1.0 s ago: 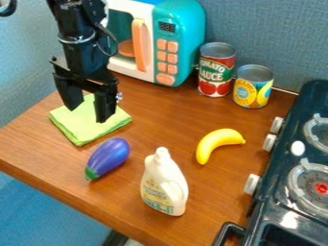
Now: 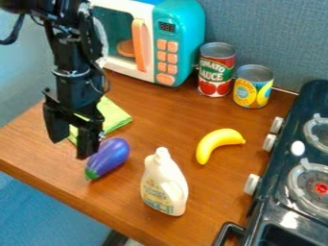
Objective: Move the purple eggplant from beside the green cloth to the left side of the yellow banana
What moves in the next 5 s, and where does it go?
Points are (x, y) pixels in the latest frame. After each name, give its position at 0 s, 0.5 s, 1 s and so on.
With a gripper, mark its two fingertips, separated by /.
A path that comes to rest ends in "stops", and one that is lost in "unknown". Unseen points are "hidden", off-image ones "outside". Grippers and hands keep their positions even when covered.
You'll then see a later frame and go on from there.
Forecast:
purple eggplant: (108, 158) (108, 158) (108, 158) (108, 158) (108, 158) (109, 154) (114, 149) (138, 136) (161, 122) (170, 118) (173, 120)
black robot gripper: (58, 141)/(86, 157) (59, 147)/(84, 164) (65, 150)/(88, 165) (74, 152)/(98, 167) (87, 155)/(111, 168) (94, 158)/(116, 172) (101, 157)/(122, 169) (125, 143)/(146, 153) (149, 128)/(170, 138) (155, 126)/(178, 136) (152, 121)/(177, 131)

